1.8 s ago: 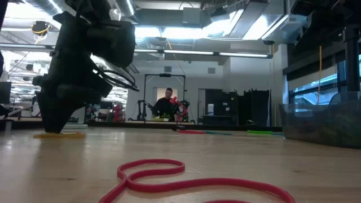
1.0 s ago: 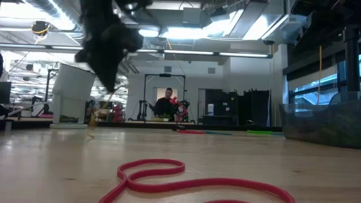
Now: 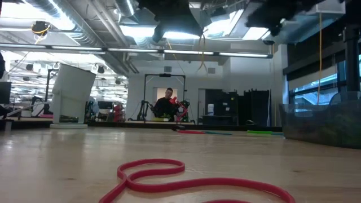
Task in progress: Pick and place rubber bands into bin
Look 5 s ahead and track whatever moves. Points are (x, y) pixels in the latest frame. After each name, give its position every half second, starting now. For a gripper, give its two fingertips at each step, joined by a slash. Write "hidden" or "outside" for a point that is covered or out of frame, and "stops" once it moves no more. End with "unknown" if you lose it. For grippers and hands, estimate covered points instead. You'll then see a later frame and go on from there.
yellow rubber band: (202, 52) (203, 53) (208, 56) (210, 57) (225, 59) (264, 64) (304, 68) (319, 89) (328, 113) (331, 121) (332, 124)
robot's left gripper: (202, 35)/(202, 35) (202, 36)/(202, 36) (204, 32)/(204, 32) (204, 31)/(204, 31) (201, 35)/(204, 32) (157, 40)/(159, 40) (131, 59)/(131, 59) (129, 61)/(129, 61) (129, 64)/(129, 64) (129, 63)/(129, 63) (149, 48)/(149, 48)
robot's right gripper: (251, 19)/(249, 24) (213, 36)/(213, 41) (198, 36)/(198, 48) (196, 40)/(196, 42) (196, 41)/(196, 41) (237, 42)/(237, 42) (302, 60)/(302, 60) (330, 103)/(332, 103) (330, 104)/(344, 105) (317, 98)/(326, 100) (297, 57)/(300, 62)

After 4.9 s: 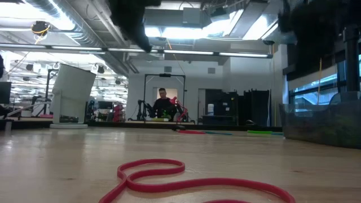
robot's left gripper: (148, 54)/(148, 54) (134, 53)/(134, 53) (114, 67)/(114, 67) (108, 65)/(108, 65) stops
robot's right gripper: (298, 75)/(301, 79) outside outside outside outside outside outside outside outside outside outside

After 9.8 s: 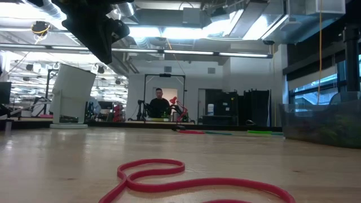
robot's left gripper: (107, 64)/(107, 64) (107, 64)/(107, 64) (107, 64)/(107, 64) (107, 64)/(107, 64) (106, 64)/(106, 64) (102, 61)/(102, 61) (85, 48)/(85, 47) (81, 46)/(81, 46) (84, 42)/(84, 41) (99, 32)/(99, 32) (101, 32)/(100, 32)

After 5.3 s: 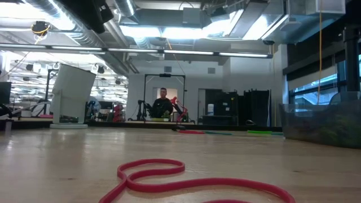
yellow rubber band: hidden hidden (311, 55) (323, 61) (337, 102) (341, 120) (341, 123) stops
robot's left gripper: (100, 32)/(100, 32) (99, 33)/(99, 33) (98, 34)/(98, 34) (81, 39)/(81, 38) (107, 48)/(106, 48) (126, 43)/(126, 43) (132, 37)/(132, 37) (155, 18)/(154, 17) outside (195, 84)/(203, 79) (147, 175)/(149, 187)
robot's right gripper: outside outside (348, 5)/(348, 5) (352, 42)/(352, 42) (354, 82)/(354, 82) outside (354, 80)/(356, 84) (349, 77)/(352, 83) (349, 77)/(351, 83) (352, 77)/(348, 83) (351, 77)/(347, 82)

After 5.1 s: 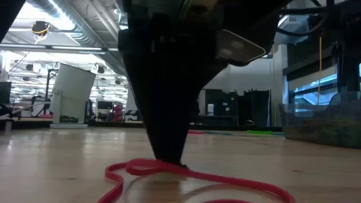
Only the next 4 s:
red rubber band: (185, 182) (183, 161) (167, 85) (186, 58) (202, 50) (209, 48) (225, 46) (253, 47) (303, 69)
robot's left gripper: (137, 182)/(137, 192) (144, 126)/(144, 126) (176, 28)/(176, 28) (188, 28)/(188, 28) (215, 22)/(215, 22) (220, 16)/(220, 16) (228, 14)/(228, 14) (220, 20)/(223, 16) (189, 50)/(190, 49)
robot's right gripper: (351, 77)/(347, 82) (343, 72)/(339, 79) (309, 45)/(303, 57) outside/(248, 11) (216, 32)/(220, 40) (209, 25)/(215, 35) (212, 31)/(212, 31) (242, 31)/(242, 31) (300, 62)/(300, 62)

